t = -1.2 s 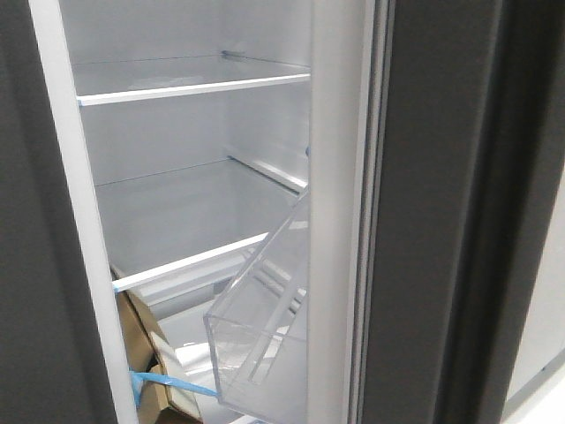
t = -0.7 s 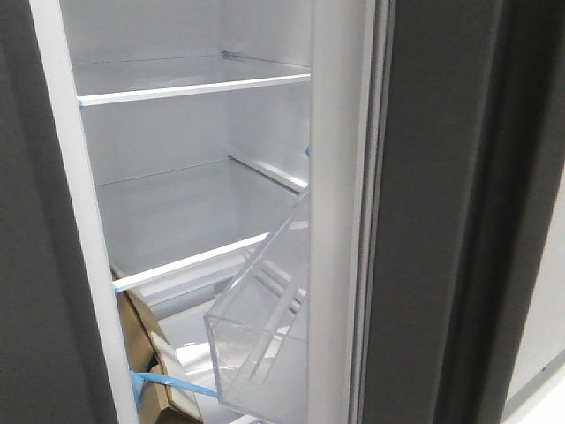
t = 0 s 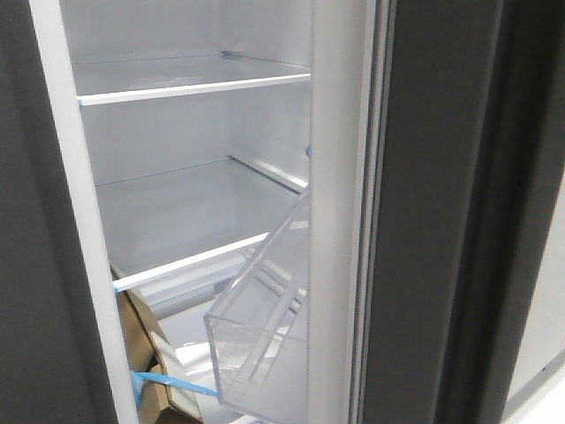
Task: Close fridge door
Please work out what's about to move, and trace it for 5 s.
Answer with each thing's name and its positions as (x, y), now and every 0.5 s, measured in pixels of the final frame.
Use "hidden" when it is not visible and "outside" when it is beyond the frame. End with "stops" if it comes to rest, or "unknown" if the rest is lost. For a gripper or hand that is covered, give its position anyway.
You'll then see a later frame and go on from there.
dark gray fridge door: (411, 212) (340, 210) (316, 208) (291, 206) (272, 205) stops

